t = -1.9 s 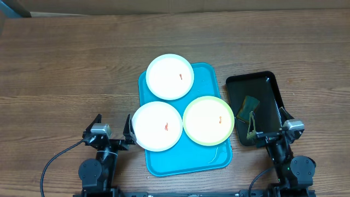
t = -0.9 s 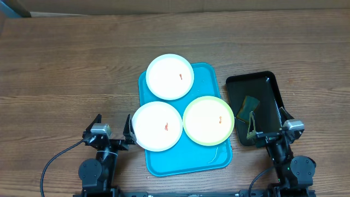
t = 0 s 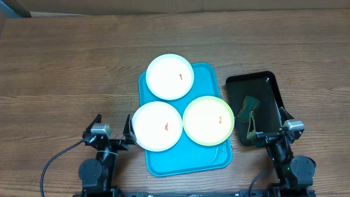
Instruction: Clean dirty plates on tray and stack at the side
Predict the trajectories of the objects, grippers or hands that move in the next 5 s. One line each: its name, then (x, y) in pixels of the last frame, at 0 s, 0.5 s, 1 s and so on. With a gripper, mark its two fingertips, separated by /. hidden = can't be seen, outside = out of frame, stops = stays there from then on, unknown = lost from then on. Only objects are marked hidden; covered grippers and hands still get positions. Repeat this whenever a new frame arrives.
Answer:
green and yellow sponge: (248, 109) (248, 109) (248, 109) (248, 109) (248, 109) (248, 109) (248, 109) (248, 109) (248, 111) (253, 114) (253, 116)
robot's left gripper: (101, 115)/(129, 116) (101, 115)/(129, 116) (101, 115)/(129, 116) (117, 114)/(140, 119) (113, 108)/(140, 120) (112, 101)/(138, 105) (119, 104)/(143, 110) (151, 119)/(166, 126) (143, 106)/(173, 116) stops
robot's right gripper: (252, 113)/(280, 109) (252, 113)/(280, 109) (252, 113)/(280, 109) (241, 119)/(267, 107) (243, 122)/(268, 107) (245, 90)/(269, 89) (237, 95)/(259, 102) (248, 101)/(263, 107) (246, 111)/(250, 113) (250, 114)/(261, 116) (250, 105)/(263, 109)

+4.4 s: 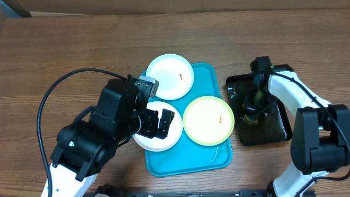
green and yellow sponge: (253, 113) (253, 115) (253, 117) (255, 116) (256, 115) (258, 114) (257, 114) (256, 115) (254, 115) (246, 115) (229, 119)
robot's left gripper: (142, 106)/(172, 115) (142, 106)/(172, 115) (142, 106)/(172, 115) (144, 106)/(173, 114) (144, 106)/(174, 114) (147, 108)/(176, 116) (161, 114)/(186, 118) (180, 110)/(192, 115) (188, 112)/(188, 112) stops
robot's right gripper: (254, 114)/(255, 114) (250, 103)/(265, 107) (257, 115)/(258, 115) (250, 117)/(263, 122) (254, 127)/(254, 127) (251, 110)/(265, 114) (258, 114)/(258, 114) (257, 116)/(257, 116) (254, 120)/(254, 120) (243, 112)/(243, 112) (212, 119)/(212, 119)

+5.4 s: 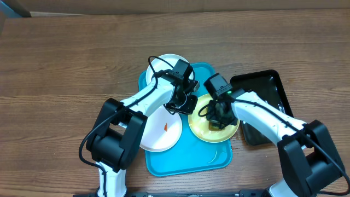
yellow-green plate: (214, 118) (214, 119) (206, 116) (211, 107) (222, 98) (248, 82) (261, 71) (265, 69) (263, 69) (246, 68) (203, 71)
green and yellow sponge: (217, 123) (230, 123) (246, 114) (253, 117) (258, 118) (259, 116) (259, 116) hidden hidden (259, 116) (259, 116)
robot's left gripper: (190, 112)/(191, 112) (189, 114)/(190, 114) (183, 112)/(183, 112) (185, 107)/(185, 107) (199, 86)/(199, 87) (230, 67)/(230, 67) (243, 59)/(243, 59) (253, 55)/(253, 55) (251, 58)/(251, 58) (240, 56)/(240, 56) (151, 49)/(151, 49)
robot's right gripper: (219, 120)/(219, 120) (235, 121)/(236, 121) (253, 109)/(253, 110) (265, 109)/(265, 109) (264, 105)/(280, 116) (282, 105)/(294, 120) stops

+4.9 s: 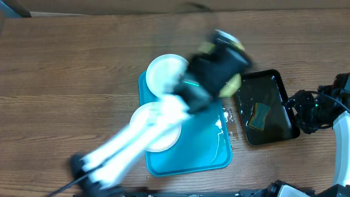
yellow-green plate: (221, 68) (129, 82) (74, 93) (79, 102) (81, 107) stops
pinkish white plate: (155, 127) (155, 127) (155, 127) (155, 127) (155, 127) (155, 127) (172, 125) (177, 125) (179, 126) stops
green and yellow sponge: (259, 116) (259, 116) (259, 116) (259, 116) (259, 116) (259, 116) (259, 116) (259, 118) (258, 120) (258, 125) (257, 127)
robot's left gripper: (190, 55)/(190, 55) (60, 84)/(60, 84) (58, 114)/(58, 114) (58, 117)/(65, 109) (112, 102)/(129, 99) (127, 126)/(135, 125) (147, 123)/(147, 123) (156, 118)/(156, 118) stops
robot's right gripper: (281, 104)/(293, 119) (280, 104)/(292, 118) (279, 104)/(292, 118) (279, 104)/(292, 118) (277, 107)/(290, 120) (277, 108)/(290, 121) (275, 108)/(288, 121) (259, 108)/(273, 116) (260, 116)/(263, 118) (260, 118)/(272, 124) (257, 129)/(262, 132)

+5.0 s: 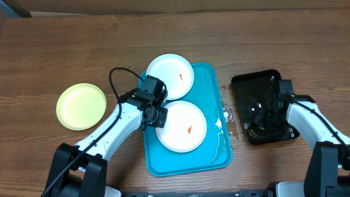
pinkish white plate: (181, 126) (181, 128) (183, 128) (185, 128) (186, 128) (188, 127) (182, 128) (194, 120) (217, 105) (241, 89) (261, 76)
green and yellow sponge: (257, 127) (254, 114) (219, 112) (191, 124) (192, 133) (205, 131) (235, 115) (252, 110) (257, 115) (262, 120) (263, 121)
robot's left gripper: (158, 120)/(158, 120) (158, 120)/(158, 120) (161, 124)/(161, 124) (162, 124)/(162, 124) (162, 123)/(162, 123) (164, 124)/(164, 124) (159, 124)/(159, 124) (159, 112)/(159, 112) (188, 81)/(188, 81) (223, 75)/(224, 75) (242, 66)/(242, 66)
robot's right gripper: (257, 129)/(262, 132) (262, 121)/(262, 122) (218, 113)/(218, 113) (184, 129)/(184, 129) (200, 138)/(200, 138) (212, 134)/(212, 134) (237, 114)/(237, 114) (263, 118)/(264, 119) (274, 105)/(283, 116) (285, 107)/(293, 120) (285, 107)/(293, 119)

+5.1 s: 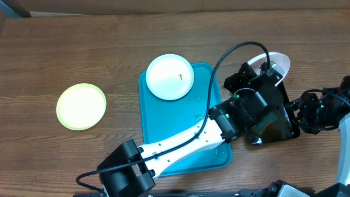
pinkish white plate: (265, 73) (259, 69) (259, 70) (254, 71) (161, 69) (82, 94) (80, 107) stops
white plate: (170, 77) (170, 77) (170, 77) (170, 77) (170, 77) (170, 77) (170, 77) (170, 79) (172, 91) (178, 108) (188, 120)
robot's left gripper: (244, 63)/(245, 63) (247, 58)/(247, 58) (248, 58)/(248, 58) (238, 63)/(238, 63) (129, 71)/(129, 71) (60, 111)/(60, 111) (64, 105)/(74, 96) (133, 78)/(148, 77) (150, 88)/(151, 88) (155, 109)/(155, 109) (158, 119)/(167, 119)
robot's right gripper: (285, 107)/(293, 119) (285, 107)/(293, 119) (285, 107)/(293, 119) (284, 108)/(292, 120) (284, 109)/(292, 121) (284, 109)/(292, 121) (284, 109)/(292, 122) (283, 110)/(293, 122) (282, 110)/(292, 122) (269, 108)/(281, 118) (262, 118)/(274, 126)

